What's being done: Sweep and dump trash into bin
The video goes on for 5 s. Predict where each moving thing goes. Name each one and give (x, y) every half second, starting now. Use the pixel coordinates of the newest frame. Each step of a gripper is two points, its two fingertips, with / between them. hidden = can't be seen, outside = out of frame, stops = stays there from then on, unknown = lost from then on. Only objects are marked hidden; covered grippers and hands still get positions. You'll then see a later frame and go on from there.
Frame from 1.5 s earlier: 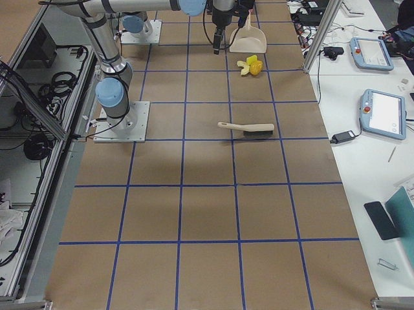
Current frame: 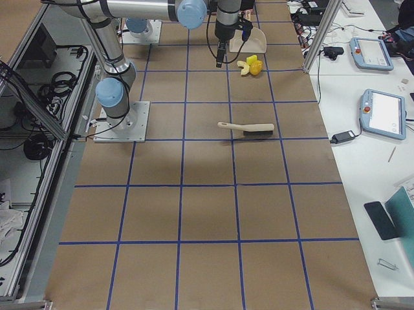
cream hand brush with black bristles: (250, 129) (250, 129) (250, 129) (250, 129) (250, 129) (250, 129) (250, 129) (250, 129) (250, 130) (250, 129) (253, 115)
robot's left gripper: outside outside outside/(233, 1) (252, 11)/(239, 11) (254, 15)/(242, 15) (255, 17)/(243, 17) (254, 18)/(242, 19) (252, 19)/(242, 19) stops
robot's right gripper: (221, 59)/(219, 73) (222, 87)/(223, 102) (225, 106)/(227, 121) (226, 115)/(228, 130) (227, 119)/(226, 134) (226, 120)/(225, 134) (227, 122)/(226, 134) (227, 125)/(227, 133) (229, 125)/(229, 132) (229, 126)/(228, 130) (233, 118)/(233, 122)

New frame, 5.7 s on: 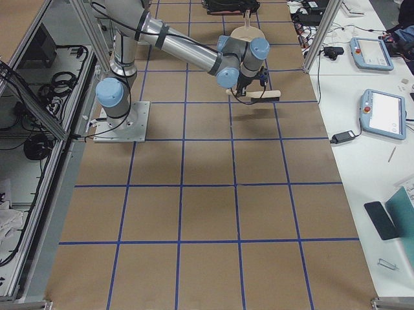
cream hand brush with black bristles: (257, 95) (253, 87) (249, 79) (244, 73) (243, 70) (244, 65) (246, 59) (246, 53) (244, 48) (244, 41) (245, 34)
yellow sponge piece: hidden hidden (252, 59) (252, 59) (252, 59) (251, 56) (249, 51) (248, 46) (248, 43) stops
orange-yellow lumpy toy food: hidden hidden (256, 67) (256, 67) (257, 66) (257, 62) (257, 55) (257, 49) (258, 45) (257, 43) (256, 42)
pale yellow curved toy food: hidden hidden (244, 67) (244, 67) (243, 65) (243, 60) (242, 53) (241, 48) (240, 44) stops
robot's right gripper: (237, 92)/(237, 96) (234, 79)/(233, 83) (229, 70)/(228, 73) (224, 65)/(223, 69) (223, 64)/(222, 67) (228, 60)/(226, 63) (229, 52)/(228, 55) (227, 47)/(226, 50) (226, 41)/(224, 44) (225, 33)/(224, 36) (225, 26)/(224, 30)

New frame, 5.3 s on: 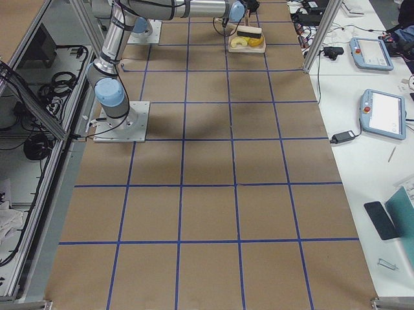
cream hand brush with black bristles: (245, 30) (247, 47) (250, 64) (249, 87) (247, 108) (248, 116) (249, 125) (250, 127) stops
beige dustpan: (247, 38) (248, 37) (249, 35) (252, 28) (254, 21) hidden hidden hidden hidden hidden hidden
yellow sponge piece: (246, 39) hidden hidden hidden (252, 21) hidden hidden hidden hidden hidden hidden
orange-yellow lumpy toy food: (256, 41) (257, 39) (258, 37) (261, 30) (263, 23) hidden hidden hidden hidden hidden hidden
pale yellow curved toy food: (239, 42) hidden hidden hidden (246, 26) hidden hidden hidden hidden hidden hidden
robot's left gripper: (249, 19)/(244, 18) (249, 18)/(244, 18) (249, 17)/(244, 17) (250, 11)/(245, 12) outside outside outside outside outside outside outside
robot's right gripper: (226, 24)/(224, 28) (229, 32)/(228, 35) (233, 52)/(232, 55) (229, 83)/(229, 87) (227, 106)/(227, 110) (227, 117)/(227, 121) (228, 122)/(228, 126) (229, 124)/(229, 128) stops

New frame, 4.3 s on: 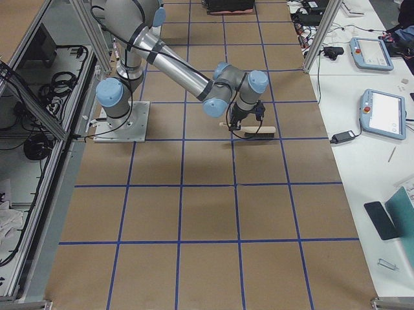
robot's right gripper: (230, 126)/(230, 131) (231, 126)/(231, 130) (231, 126)/(231, 130) (231, 126)/(231, 130) (231, 126)/(231, 130) (231, 126)/(231, 131) (231, 126)/(231, 131) (230, 125)/(231, 132) (234, 118)/(234, 131) (236, 101)/(237, 116) (230, 70)/(233, 84)

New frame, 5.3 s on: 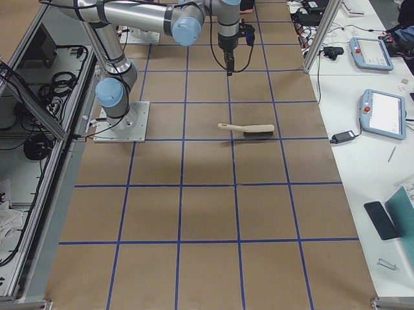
beige dustpan: hidden hidden hidden hidden hidden (256, 28) (251, 35) (249, 38) stops
robot's left gripper: outside outside outside outside outside (253, 11)/(249, 11) (250, 18)/(246, 18) (249, 19)/(244, 19) (248, 19)/(244, 18) (250, 18)/(243, 18) (257, 9)/(244, 11)
robot's right gripper: (227, 60)/(229, 75) (223, 53)/(226, 67) (219, 52)/(222, 65) (216, 53)/(219, 66) (214, 50)/(217, 62) stops

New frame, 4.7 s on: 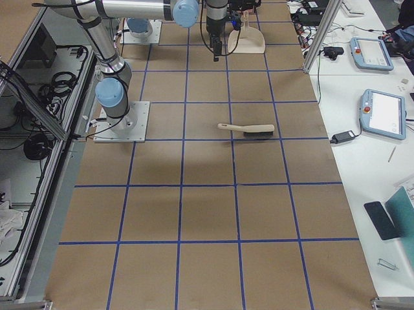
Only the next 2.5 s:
robot's left gripper: (253, 15)/(242, 15) (259, 8)/(245, 11) (256, 2)/(243, 9) outside outside outside

